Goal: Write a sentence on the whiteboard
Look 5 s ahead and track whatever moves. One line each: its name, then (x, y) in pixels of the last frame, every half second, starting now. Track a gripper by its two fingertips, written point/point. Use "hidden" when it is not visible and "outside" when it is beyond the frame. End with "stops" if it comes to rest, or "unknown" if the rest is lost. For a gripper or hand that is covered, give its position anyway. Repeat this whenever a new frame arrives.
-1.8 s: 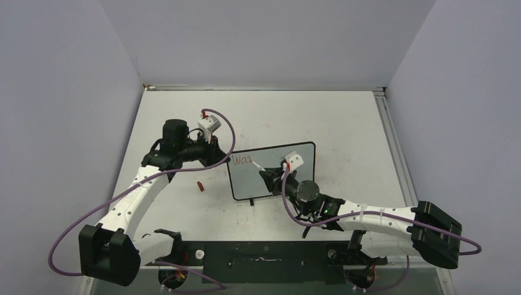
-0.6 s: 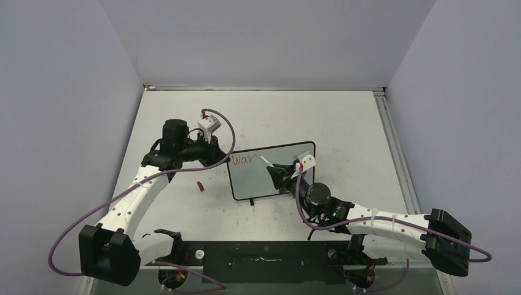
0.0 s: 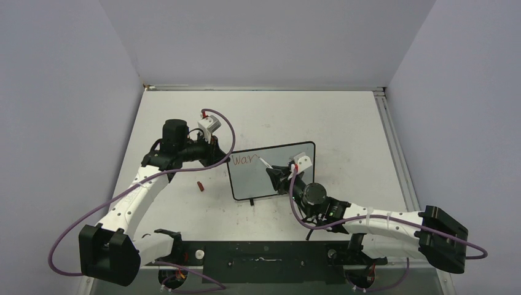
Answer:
white marker with red tip: (269, 167) (269, 168) (269, 170) (269, 169) (273, 166) (273, 169) (273, 169) (276, 166) (278, 167) stops
robot's right gripper: (268, 168)/(271, 166) (268, 168)/(271, 166) (268, 171)/(271, 170) (268, 170)/(271, 168) (271, 166)/(274, 165) (272, 170)/(275, 169) (272, 170)/(275, 168) (274, 166)/(277, 165) (277, 167)/(280, 166) stops

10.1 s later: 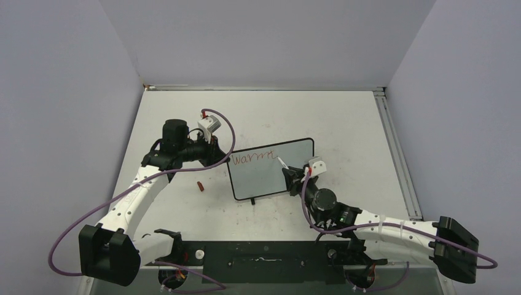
white marker with red tip: (287, 167) (286, 162) (286, 162) (287, 168) (287, 165) (288, 163) (289, 165) (290, 167) (291, 168) (295, 164) (298, 161)
robot's right gripper: (284, 168)/(288, 166) (282, 161)/(286, 160) (284, 161)/(287, 160) (285, 168)/(289, 167) (285, 166)/(288, 164) (286, 164)/(290, 162) (287, 164)/(290, 163) (287, 168)/(291, 167) (289, 168)/(292, 167) (295, 163)/(299, 162) (298, 159)/(302, 158)

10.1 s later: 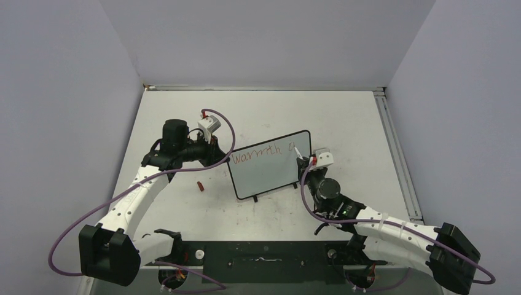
white marker with red tip: (301, 158) (304, 157) (304, 158) (304, 161) (293, 169) (279, 179) (268, 183) (261, 182) (253, 182) stops
robot's right gripper: (299, 157)/(303, 157) (301, 156)/(305, 155) (301, 157)/(305, 157) (302, 161)/(305, 161) (304, 161)/(308, 161) (283, 174)/(286, 173) (259, 183)/(261, 181) (248, 183)/(251, 180) stops

